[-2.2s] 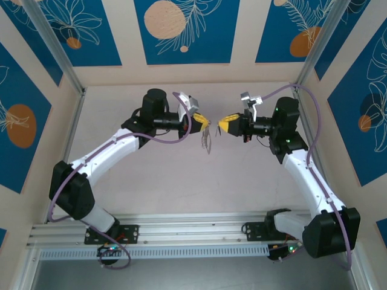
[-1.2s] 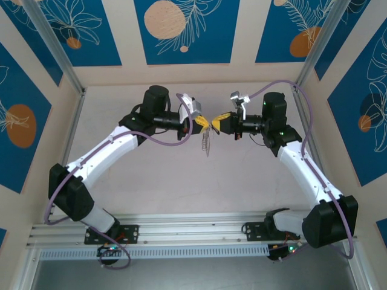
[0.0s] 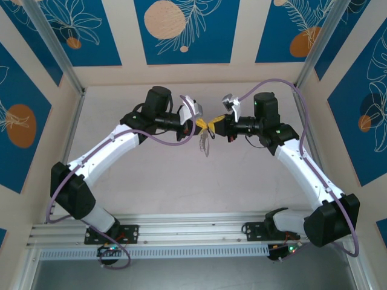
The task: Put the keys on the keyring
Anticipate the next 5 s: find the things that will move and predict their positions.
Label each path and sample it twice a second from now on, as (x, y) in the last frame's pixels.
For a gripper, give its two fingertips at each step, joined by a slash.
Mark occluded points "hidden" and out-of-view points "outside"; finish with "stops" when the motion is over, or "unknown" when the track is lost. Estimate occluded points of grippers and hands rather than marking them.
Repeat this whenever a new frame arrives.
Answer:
metal key holder with rings: (204, 142) (204, 141) (205, 140) (207, 137) (209, 134) (210, 130) (212, 125) (211, 121) (211, 120) (210, 119) (208, 120)
key with black tag: (211, 132) (211, 131) (211, 130) (212, 128) (212, 125) (213, 122) (215, 115) (215, 110) stops
robot's left gripper: (207, 128)/(207, 128) (206, 127)/(206, 127) (206, 126)/(206, 126) (208, 123)/(208, 123) (209, 120)/(209, 120) (210, 117)/(210, 117) (211, 108)/(211, 108) (213, 101)/(213, 101) (213, 100)/(213, 100) (212, 99)/(212, 99) (208, 99)/(210, 104)
robot's right gripper: (209, 125)/(209, 125) (208, 125)/(208, 125) (207, 123)/(207, 123) (213, 122)/(213, 122) (217, 126)/(220, 124) (226, 117)/(229, 115) (225, 106)/(228, 103) (220, 106)/(221, 102) (217, 101)/(218, 98) stops

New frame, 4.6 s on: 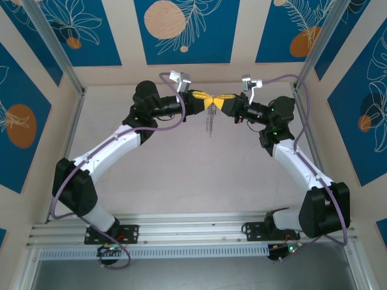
metal key holder with rings: (210, 118) (207, 121) (204, 123) (208, 126) (209, 128) (206, 129) (203, 129) (204, 125) (205, 121) (205, 118) (208, 117)
key with black tag: (215, 108) (213, 111) (211, 115) (211, 119) (212, 120) (211, 120) (211, 120) (210, 115) (211, 110) (211, 107) (212, 107)
robot's left gripper: (212, 99)/(212, 99) (205, 97)/(208, 102) (204, 92)/(206, 101) (203, 106)/(203, 113) (205, 105)/(206, 112) (207, 109)/(206, 113) (207, 112)/(207, 112) (206, 109)/(206, 109) (208, 102)/(208, 102) stops
robot's right gripper: (214, 100)/(214, 100) (217, 99)/(217, 99) (211, 105)/(211, 105) (210, 111)/(210, 111) (210, 112)/(210, 112) (210, 112)/(210, 112) (209, 112)/(209, 111) (225, 108)/(227, 104) (216, 109)/(217, 105) (211, 110)/(212, 106) (210, 107)/(211, 107)

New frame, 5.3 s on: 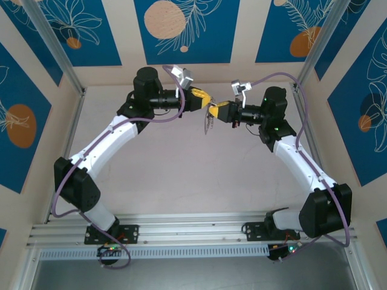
metal key holder with rings: (209, 117) (200, 111) (204, 110) (206, 109) (208, 111) (209, 112) (208, 112) (205, 108) (205, 107) (206, 108) (207, 111)
robot's left gripper: (210, 99)/(210, 99) (209, 97)/(209, 97) (209, 93)/(209, 93) (208, 90)/(208, 90) (208, 91)/(208, 91) (209, 91)/(209, 91) (211, 92)/(211, 92) (212, 91)/(212, 91) (212, 88)/(212, 88) (212, 90)/(213, 92) (206, 90)/(208, 94)
robot's right gripper: (210, 110)/(210, 110) (203, 111)/(203, 111) (223, 117)/(225, 114) (232, 96)/(235, 95) (213, 89)/(215, 88) (210, 93)/(213, 91) (212, 94)/(214, 93) (214, 92)/(214, 92) (213, 90)/(213, 90) (212, 92)/(212, 92) (213, 95)/(213, 95)

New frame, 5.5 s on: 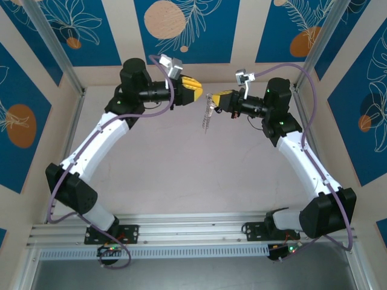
metal key holder with rings: (208, 114) (206, 117) (203, 121) (203, 122) (205, 121) (204, 121) (201, 123) (206, 121) stops
key with black tag: (215, 108) (213, 111) (212, 115) (211, 116) (210, 115) (210, 116) (209, 116) (209, 113) (210, 111) stops
robot's left gripper: (201, 87)/(202, 91) (204, 96)/(204, 100) (204, 101)/(204, 104) (205, 101)/(204, 104) (204, 99)/(205, 102) (205, 99)/(205, 102) (206, 105)/(206, 107) (208, 105)/(208, 105) (208, 101)/(208, 101) stops
robot's right gripper: (213, 97)/(213, 97) (209, 102)/(209, 102) (208, 104)/(208, 104) (208, 104)/(208, 104) (208, 104)/(208, 104) (208, 104)/(208, 104) (208, 104)/(208, 104) (222, 99)/(226, 95) (223, 107)/(227, 101) (212, 113)/(216, 106) (211, 109)/(212, 108)

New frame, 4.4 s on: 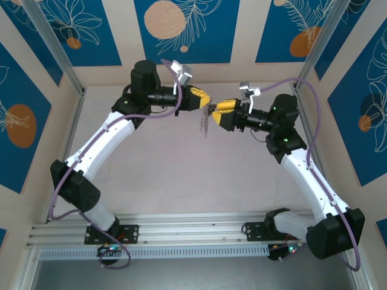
metal key holder with rings: (205, 118) (205, 118) (206, 118) (202, 114) (201, 110) (211, 112) (206, 107) (209, 108) (211, 108) (209, 108) (213, 108)
key with black tag: (212, 109) (211, 109) (211, 110) (208, 111) (208, 107) (212, 99) (210, 98) (212, 98) (213, 98) (213, 99) (216, 100)
robot's left gripper: (209, 100)/(209, 100) (211, 100)/(211, 100) (211, 99)/(211, 99) (210, 97)/(210, 97) (210, 96)/(210, 96) (210, 89)/(210, 89) (210, 87)/(210, 87) (211, 86)/(211, 86) (212, 87)/(212, 87) (212, 86)/(212, 86) (211, 88)/(213, 92)
robot's right gripper: (213, 113)/(216, 106) (211, 110)/(213, 106) (212, 110)/(212, 110) (205, 110)/(205, 110) (204, 111)/(205, 109) (230, 112)/(233, 107) (224, 93)/(227, 89) (215, 90)/(217, 87) (212, 88)/(213, 86) (213, 86)/(213, 86) (219, 88)/(219, 88)

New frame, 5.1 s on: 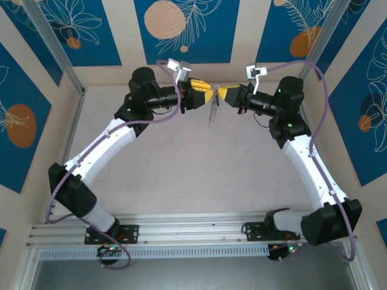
metal key holder with rings: (213, 108) (212, 116) (205, 122) (207, 121) (210, 119) (211, 116) (208, 114) (206, 112) (202, 105) (199, 100) (204, 107)
key with black tag: (217, 100) (216, 108) (211, 114) (210, 114) (212, 111) (214, 108) (214, 106) (215, 104) (211, 104) (208, 104) (212, 104)
robot's left gripper: (210, 88)/(212, 93) (206, 89)/(206, 95) (208, 98)/(208, 103) (208, 100)/(208, 104) (209, 101)/(209, 101) (212, 95)/(212, 95) (214, 91)/(214, 91) stops
robot's right gripper: (219, 90)/(219, 90) (218, 97)/(218, 97) (213, 102)/(213, 102) (211, 102)/(211, 102) (211, 101)/(212, 101) (224, 104)/(227, 99) (215, 110)/(220, 104) (211, 104)/(211, 104) (204, 104)/(204, 104) (204, 104)/(206, 102) (220, 110)/(226, 104)

